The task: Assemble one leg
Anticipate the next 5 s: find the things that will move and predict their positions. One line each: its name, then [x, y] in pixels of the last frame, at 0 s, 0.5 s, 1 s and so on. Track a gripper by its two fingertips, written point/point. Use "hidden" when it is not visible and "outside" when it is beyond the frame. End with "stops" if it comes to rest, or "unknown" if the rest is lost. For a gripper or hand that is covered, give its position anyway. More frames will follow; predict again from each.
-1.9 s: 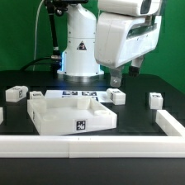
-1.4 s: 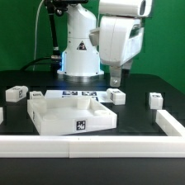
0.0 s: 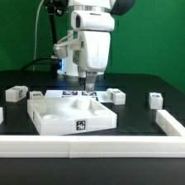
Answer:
white square tabletop: [71, 114] [71, 114] [71, 114] [71, 114] [69, 115] [68, 115] [87, 119] [109, 124] [120, 126] [125, 126] [131, 126]
gripper: [88, 91]/[82, 86] [88, 92]/[82, 87] [72, 99]/[67, 94] [70, 109]/[66, 102] [68, 106]/[68, 105] [68, 106]/[67, 105] [89, 110]/[89, 109] [112, 116]/[112, 115] [128, 117]/[128, 116] [129, 117]/[127, 115] [132, 121]/[125, 113]

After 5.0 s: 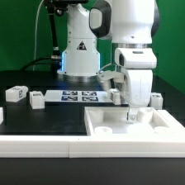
gripper: [132, 121]/[125, 113] [130, 105]/[127, 99] [136, 89]/[137, 86] [137, 90]/[151, 87] [143, 95]/[165, 92] [146, 93]/[172, 92] [148, 94]/[174, 94] [144, 96]/[170, 96] [143, 98]/[168, 99] [142, 102]/[166, 104] [146, 103]/[170, 105]

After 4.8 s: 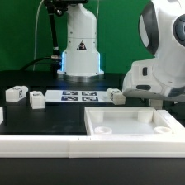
white table leg with tags: [156, 100] [156, 100] [157, 101] [156, 91] [156, 82] [156, 72] [161, 76] [166, 81] [163, 86] [158, 92] [162, 99]
gripper: [146, 102]/[171, 104] [151, 104]/[164, 105] [152, 104]/[163, 105] [151, 75]/[163, 75] [151, 82]/[163, 82] [151, 70]/[164, 69] [152, 80]/[165, 79] [160, 71]/[174, 69] [159, 75]/[173, 74] [152, 79]/[167, 79] [156, 87]/[172, 86]

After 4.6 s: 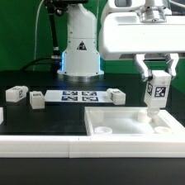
white table leg with tags: [158, 93] [163, 100] [169, 108] [166, 112] [167, 112] [168, 112] [169, 112] [169, 112] [168, 112] [167, 112] [167, 112]
gripper: [151, 80]/[166, 79] [158, 88]/[173, 88] [164, 95]/[179, 94] [160, 100]/[175, 99] [155, 102]/[179, 101] [150, 102]/[183, 101] [151, 97]/[183, 95] [152, 105]/outside [162, 103]/[181, 101] [161, 103]/[178, 101] [159, 103]/[176, 103]

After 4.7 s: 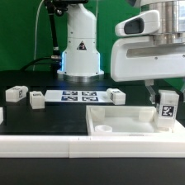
gripper: [160, 103]/[178, 102] [158, 103]/[175, 104] [163, 102]/[178, 104] [152, 101]/outside [150, 105]/[183, 103] [161, 104]/[176, 103] [159, 104]/[176, 105] [161, 104]/[176, 106] [165, 103]/[175, 106] [154, 103]/outside [151, 104]/outside

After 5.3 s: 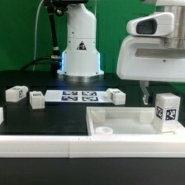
gripper: [153, 105]/outside [156, 106]/[182, 106] [160, 106]/[177, 107] [162, 105]/[177, 109] [165, 104]/[175, 109] [157, 102]/[183, 111] [152, 104]/outside [148, 106]/[183, 107] [151, 107]/[178, 107] [156, 106]/[172, 108] [160, 106]/[175, 110]

